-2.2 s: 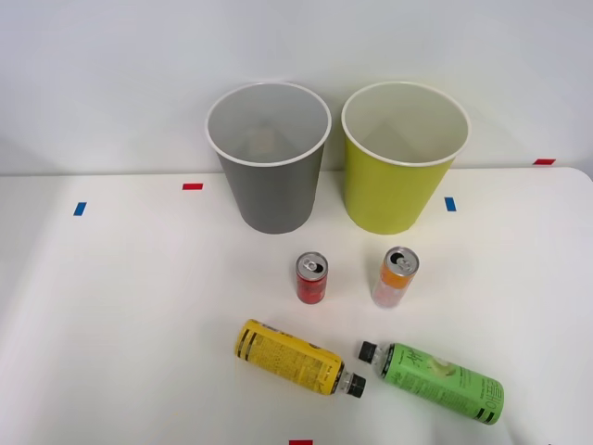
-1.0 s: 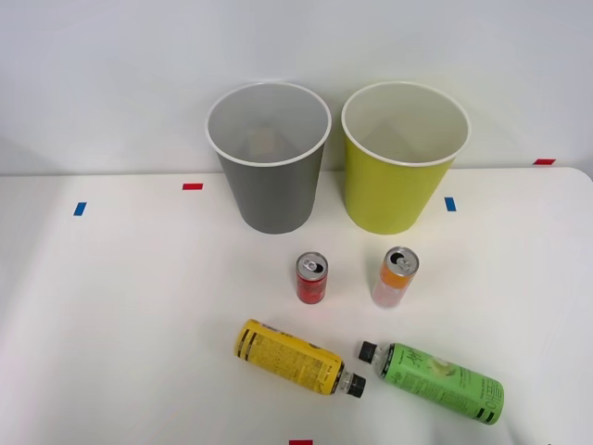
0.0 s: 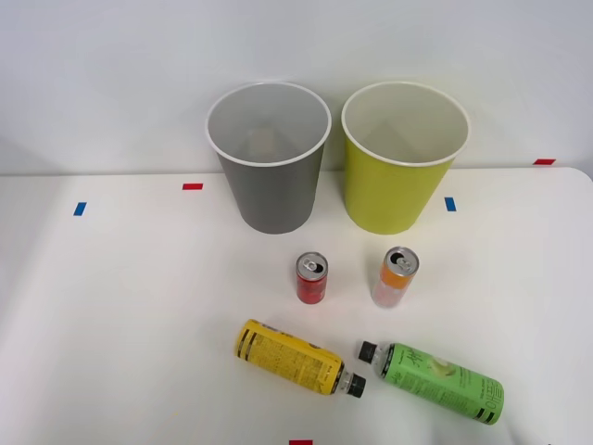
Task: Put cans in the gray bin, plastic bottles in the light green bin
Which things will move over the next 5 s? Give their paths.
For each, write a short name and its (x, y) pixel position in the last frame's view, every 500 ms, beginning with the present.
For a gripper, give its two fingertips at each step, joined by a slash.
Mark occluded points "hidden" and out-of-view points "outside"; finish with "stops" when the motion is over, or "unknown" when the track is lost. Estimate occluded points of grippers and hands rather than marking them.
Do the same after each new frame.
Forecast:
robot's right gripper: outside outside outside/(525, 433) outside/(499, 399) outside/(511, 403) outside/(503, 390) (440, 443)/(479, 381) (423, 424)/(460, 363) (413, 424)/(442, 357) (402, 409)/(430, 345) (406, 404)/(432, 341)

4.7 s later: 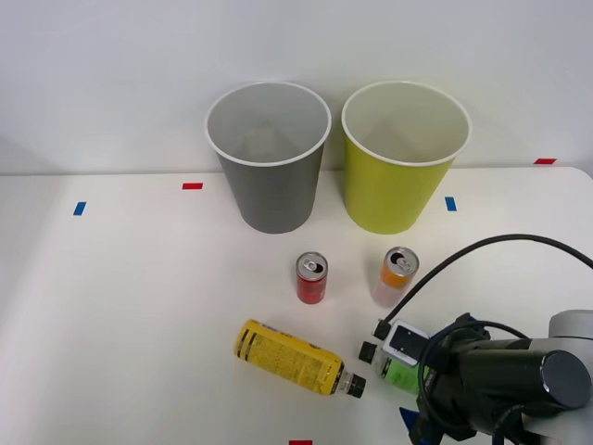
green plastic bottle: (435, 381) (435, 381) (435, 381) (435, 381) (435, 381) (435, 381) (435, 381) (440, 379) (446, 376) (441, 358) (417, 312)
robot's right gripper: (406, 410)/(433, 346) (406, 400)/(433, 339) (408, 404)/(434, 343) (400, 395)/(426, 337) (397, 394)/(421, 337) (400, 395)/(424, 337) (399, 395)/(422, 338) (412, 372)/(419, 353) (418, 369)/(422, 358) (407, 344)/(413, 333) (382, 285)/(390, 275)

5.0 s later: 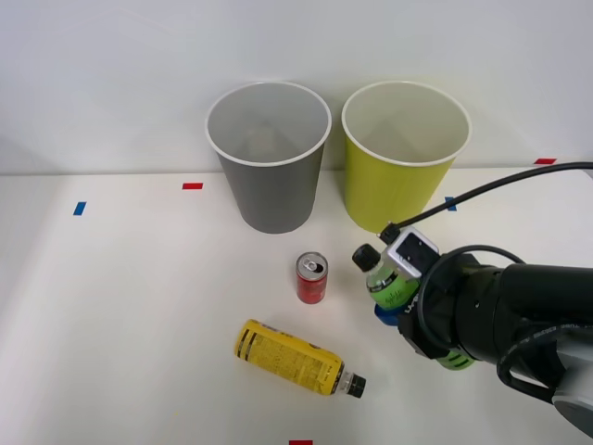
green plastic bottle: (417, 312) (409, 262) (383, 187) (395, 97) (427, 46) (420, 74) (406, 112) (397, 146) (399, 162) stops
robot's right gripper: (382, 285)/(390, 275) (373, 244)/(383, 235) (351, 161)/(362, 154) (377, 63)/(389, 59) (412, 16)/(423, 13) (418, 27)/(428, 25) (403, 33)/(432, 26) (373, 39)/(432, 23) (396, 49)/(462, 26) (426, 95)/(493, 76) (468, 165)/(538, 151)

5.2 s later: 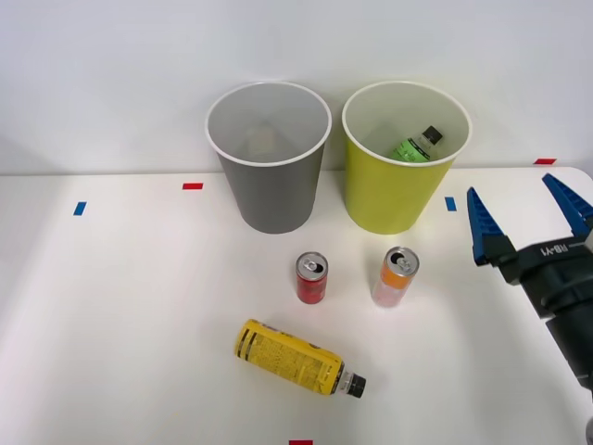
robot's right gripper: (476, 195)/(546, 183) (465, 259)/(535, 249) (455, 290)/(526, 284) (447, 309)/(517, 304) (435, 327)/(503, 323) (431, 365)/(502, 354) (445, 395)/(519, 383) (441, 416)/(516, 403) stops

